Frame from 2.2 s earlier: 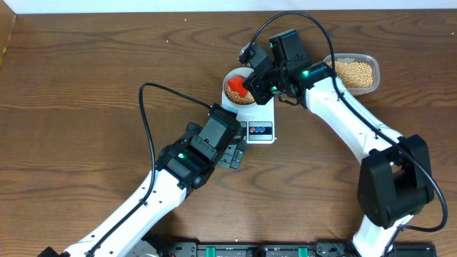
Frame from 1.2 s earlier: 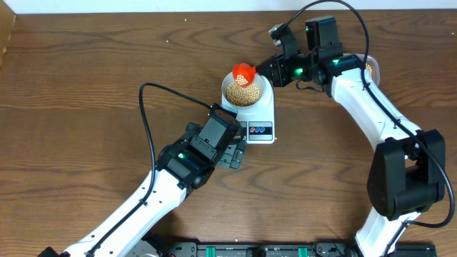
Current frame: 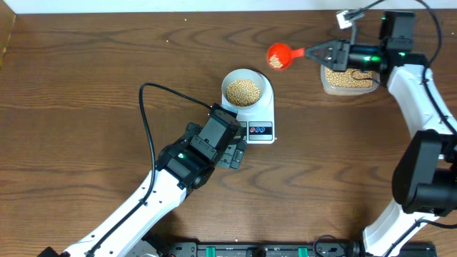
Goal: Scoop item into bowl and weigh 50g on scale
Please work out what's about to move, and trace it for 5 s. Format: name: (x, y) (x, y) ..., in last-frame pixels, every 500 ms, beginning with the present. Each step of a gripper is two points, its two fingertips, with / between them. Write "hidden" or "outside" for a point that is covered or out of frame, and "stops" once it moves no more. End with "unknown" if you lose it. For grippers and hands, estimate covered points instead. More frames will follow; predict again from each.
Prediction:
red measuring scoop: (286, 56) (336, 53) (352, 62) (336, 69) hidden (285, 47) (255, 63) (252, 72) (250, 77) (248, 80) (245, 82)
robot's right gripper: (309, 51)/(309, 51) (353, 52)/(353, 52) (366, 58)/(366, 58) (340, 63)/(340, 63) (338, 52)/(338, 52) (288, 44)/(288, 44) (262, 62)/(262, 62) (256, 71)/(256, 71) (255, 72)/(255, 72) (254, 77)/(254, 77) (246, 83)/(246, 83)

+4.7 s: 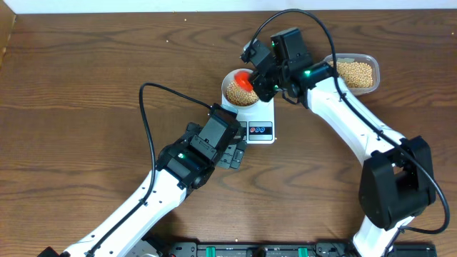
red measuring scoop: (247, 81) (243, 84) (243, 85) (243, 86) (248, 83) (249, 80) (250, 77) (254, 72) (254, 71) (280, 57) (340, 56)
robot's right gripper: (251, 80)/(251, 80) (247, 84)/(247, 84) (247, 87)/(247, 87) (247, 86)/(247, 86) (256, 78)/(256, 78) (255, 76)/(255, 76) (258, 74)/(258, 74) (267, 67)/(267, 67) (268, 66)/(268, 66) (294, 52)/(294, 52) (358, 52)/(358, 52)

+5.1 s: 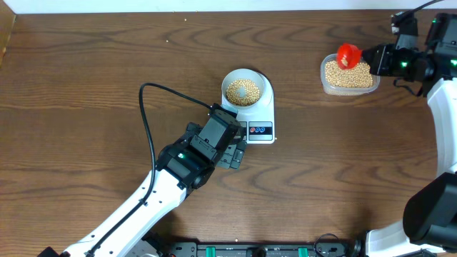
red measuring scoop: (353, 56) (356, 61) hidden (266, 46) (258, 58) (248, 75) (247, 78) (244, 82) (243, 84) (244, 84) (246, 84)
robot's right gripper: (363, 53)/(363, 53) (359, 58)/(359, 58) (346, 48)/(346, 48) (284, 35)/(284, 35) (261, 61)/(261, 61) (253, 72)/(253, 72) (251, 77)/(251, 77) (245, 83)/(245, 83) (244, 84)/(244, 84) (245, 84)/(245, 84) (253, 79)/(253, 79)

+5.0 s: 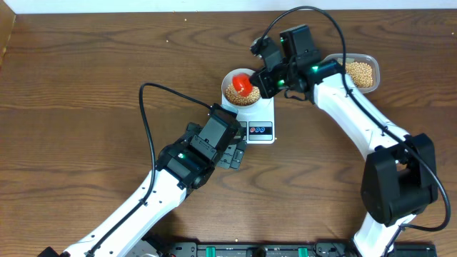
red measuring scoop: (246, 84) (255, 69) (268, 53) (302, 46) (344, 54) (382, 54) hidden (365, 71) (361, 74) (357, 77) (356, 79)
robot's right gripper: (253, 79)/(253, 79) (263, 66)/(263, 66) (279, 48)/(279, 48) (332, 38)/(332, 38) (369, 53)/(369, 53) (389, 51)/(389, 51) (377, 59)/(377, 59) (369, 60)/(370, 60) (348, 55)/(374, 80) (353, 60)/(379, 85) (361, 64)/(385, 82)

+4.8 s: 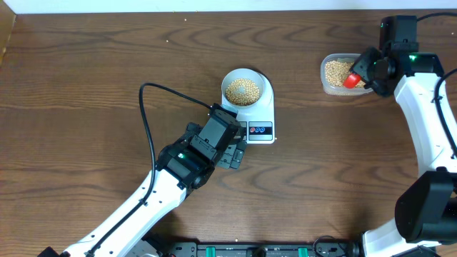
robot's right gripper: (359, 66)/(378, 80) (364, 63)/(386, 80) (369, 62)/(391, 91) (371, 72)/(389, 102) (364, 85)/(387, 113) (360, 78)/(384, 104) (363, 45)/(398, 57) (362, 54)/(399, 64) (368, 59)/(413, 57) (362, 94)/(410, 87) (355, 129)/(402, 122)

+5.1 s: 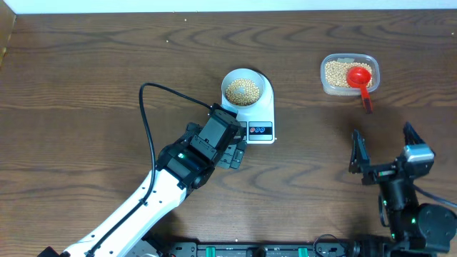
robot's left gripper: (204, 131)/(237, 144) (204, 131)/(237, 144) (204, 131)/(237, 144) (204, 131)/(237, 144) (204, 131)/(237, 144) (204, 131)/(237, 144) (203, 132)/(237, 145) (203, 132)/(237, 145) (202, 131)/(236, 144) (187, 129)/(224, 138) (162, 134)/(200, 137)
robot's right gripper: (356, 132)/(404, 126) (361, 138)/(408, 136) (357, 136)/(401, 136) (350, 142)/(391, 143) stops

